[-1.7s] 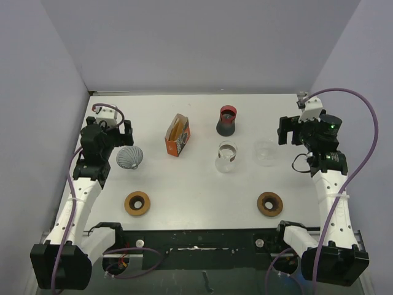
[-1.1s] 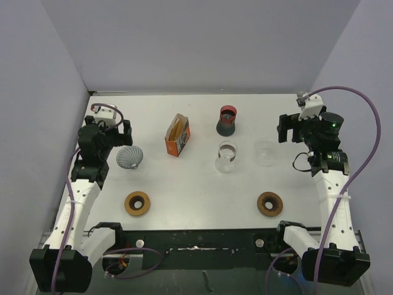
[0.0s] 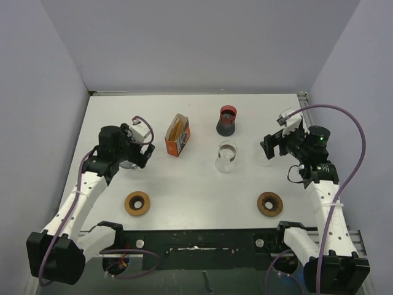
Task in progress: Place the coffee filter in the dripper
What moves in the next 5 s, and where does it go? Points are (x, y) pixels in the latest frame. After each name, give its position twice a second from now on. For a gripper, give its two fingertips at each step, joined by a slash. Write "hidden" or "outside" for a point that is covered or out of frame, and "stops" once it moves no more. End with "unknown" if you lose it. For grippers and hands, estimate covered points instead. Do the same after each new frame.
clear glass carafe: (226, 157) (226, 157) (226, 157) (225, 158) (218, 163) (204, 175) stops
wooden ring holder: (137, 203) (137, 203) (137, 203) (137, 203) (137, 203) (137, 203) (137, 203) (137, 203) (137, 203) (138, 204) (143, 196)
robot's left gripper: (134, 141)/(150, 153) (160, 150)/(169, 166) (156, 147)/(167, 163) (155, 148)/(166, 164) (149, 146)/(161, 161) (143, 150)/(154, 166) (133, 173)/(139, 190) (138, 185)/(140, 199) (139, 187)/(139, 201) (140, 193)/(140, 201) (144, 188)/(144, 194)
robot's right gripper: (261, 141)/(281, 130) (237, 155)/(249, 140) (221, 152)/(234, 139) (219, 154)/(232, 141) (210, 161)/(221, 148) (194, 180)/(201, 162) (200, 172)/(206, 152) (212, 160)/(220, 142) (223, 155)/(233, 138) (227, 153)/(237, 137) (230, 150)/(242, 135)

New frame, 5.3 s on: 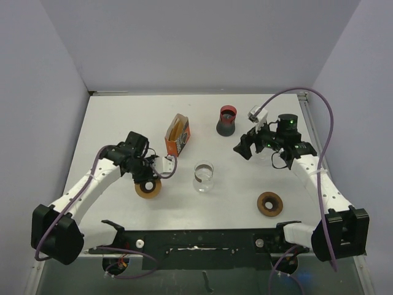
wooden ring holder: (148, 186) (181, 161) (201, 164) (202, 165) stops
robot's left gripper: (149, 174)/(149, 180) (181, 147)/(182, 153) (202, 153)/(202, 158) (203, 154)/(203, 159) (202, 156)/(203, 161) (201, 155)/(203, 163) (203, 149)/(205, 159) (192, 127)/(197, 139) (172, 118)/(184, 135) stops
robot's right gripper: (234, 148)/(247, 134) (249, 140)/(265, 129) (254, 138)/(270, 127) (254, 139)/(270, 128) (255, 138)/(271, 127) (255, 138)/(271, 127) (259, 137)/(276, 127) (268, 139)/(285, 133) (272, 145)/(283, 143) (270, 146)/(276, 145) (270, 145)/(272, 145)

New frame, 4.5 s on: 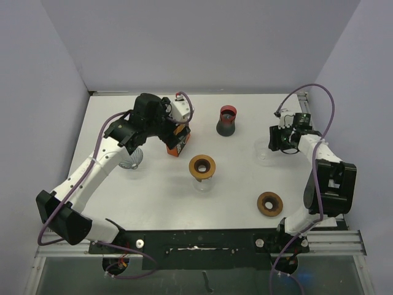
clear glass dripper cone: (266, 152) (263, 152) (261, 152) (252, 143) (228, 143) (211, 154) (205, 160) stops
robot's left gripper: (171, 120)/(183, 137) (170, 119)/(183, 136) (169, 120)/(181, 137) (170, 118)/(181, 137) (175, 125)/(180, 147) (177, 138)/(176, 160) (178, 144)/(176, 163) (194, 162)/(188, 178) (198, 172)/(194, 179) (197, 169)/(195, 172) (197, 169)/(196, 171)
robot's right gripper: (270, 147)/(277, 145) (270, 145)/(272, 145) (269, 143)/(270, 143) (260, 136)/(260, 136) (231, 135)/(231, 135) (208, 146)/(209, 146) (204, 152)/(204, 151) (204, 153)/(204, 152) stops

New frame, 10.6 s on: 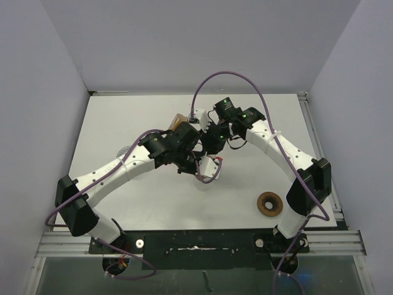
robot's left gripper: (199, 169)/(198, 170) (199, 169)/(199, 170) (200, 170)/(200, 170) (200, 169)/(200, 169) (200, 169)/(200, 169) (201, 168)/(201, 169) (201, 166)/(201, 167) (201, 161)/(200, 165) (199, 159)/(198, 165) (199, 156)/(197, 167) (197, 146)/(195, 160)
robot's right gripper: (205, 153)/(205, 152) (205, 153)/(205, 152) (205, 153)/(205, 152) (205, 153)/(205, 152) (205, 152)/(205, 151) (205, 152)/(206, 151) (206, 151)/(207, 149) (209, 154)/(211, 151) (211, 155)/(214, 149) (211, 151)/(216, 142) (214, 143)/(220, 132)

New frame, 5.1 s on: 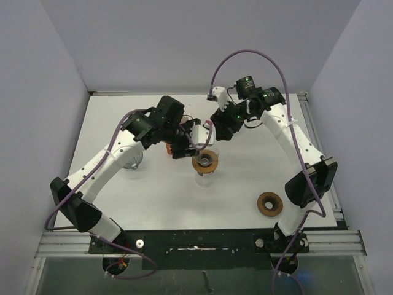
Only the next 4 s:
robot's left gripper: (193, 139)/(192, 154) (163, 114)/(171, 125) (167, 116)/(173, 121) (173, 117)/(177, 121) (179, 115)/(182, 118) (180, 118)/(183, 120) (182, 120)/(183, 121) (184, 121)/(184, 121) (180, 111)/(180, 111)
robot's right gripper: (217, 138)/(224, 128) (242, 128)/(250, 119) (259, 141)/(267, 136) (263, 143)/(271, 138) stops

